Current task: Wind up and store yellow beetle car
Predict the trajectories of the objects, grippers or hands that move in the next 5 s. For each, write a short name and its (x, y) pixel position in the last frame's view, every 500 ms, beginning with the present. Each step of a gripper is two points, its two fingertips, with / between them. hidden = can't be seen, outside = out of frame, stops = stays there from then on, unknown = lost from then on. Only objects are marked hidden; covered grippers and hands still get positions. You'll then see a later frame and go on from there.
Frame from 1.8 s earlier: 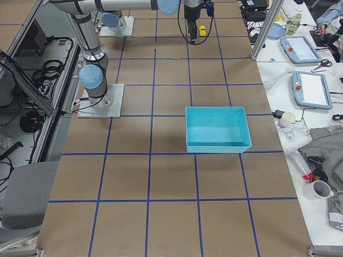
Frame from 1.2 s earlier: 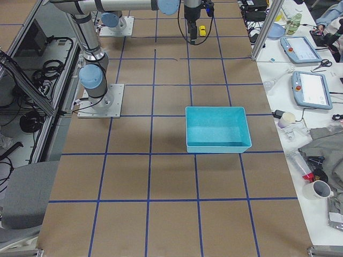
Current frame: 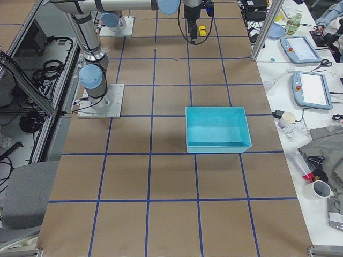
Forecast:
robot's left gripper: outside outside outside outside outside outside outside/(200, 1) (194, 1)/(204, 4) (196, 14)/(208, 15) (199, 24)/(210, 24) (198, 29)/(209, 29)

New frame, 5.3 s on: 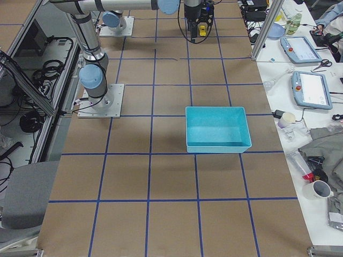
yellow toy beetle car: (203, 31) (203, 31) (204, 34) (206, 37) (206, 37) (205, 37) (204, 32) (204, 26) (203, 25) (202, 25) (201, 50)
robot's left gripper: (198, 30)/(208, 31) (201, 32)/(206, 32) (205, 32)/(210, 31) (204, 39)/(209, 39) (203, 40)/(209, 40) (203, 38)/(208, 38) (203, 33)/(208, 33) (202, 28)/(207, 28) (201, 23)/(205, 24) (201, 19)/(209, 19) (205, 8)/(215, 8)

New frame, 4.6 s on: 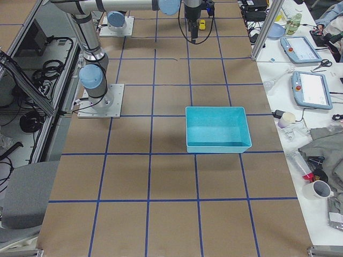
yellow toy beetle car: (202, 25) (201, 56) (199, 87) (198, 102) stops
robot's left gripper: (201, 18)/(210, 18) (205, 5)/(216, 6) outside outside outside outside stops
robot's right gripper: (191, 32)/(193, 43) (191, 32)/(193, 43) (191, 32)/(193, 43) (191, 32)/(194, 43) (196, 36)/(204, 45) (195, 61)/(208, 66) (193, 85)/(208, 86) (190, 97)/(204, 97) (191, 100)/(205, 100) (191, 102)/(204, 102) (192, 104)/(201, 104)

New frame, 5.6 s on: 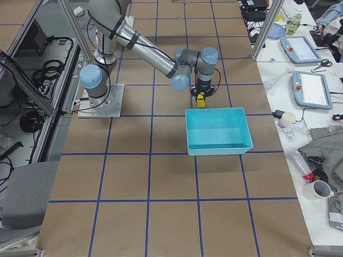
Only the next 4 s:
yellow toy beetle car: (200, 101) (210, 107) (216, 116) (211, 130) (208, 138) stops
robot's right gripper: (197, 98)/(204, 98) (211, 97)/(219, 98) (212, 124)/(220, 124) (208, 134)/(216, 135) (208, 129)/(221, 131) (208, 85)/(223, 91) (202, 43)/(212, 51) (196, 31)/(201, 41) (197, 34)/(201, 44)

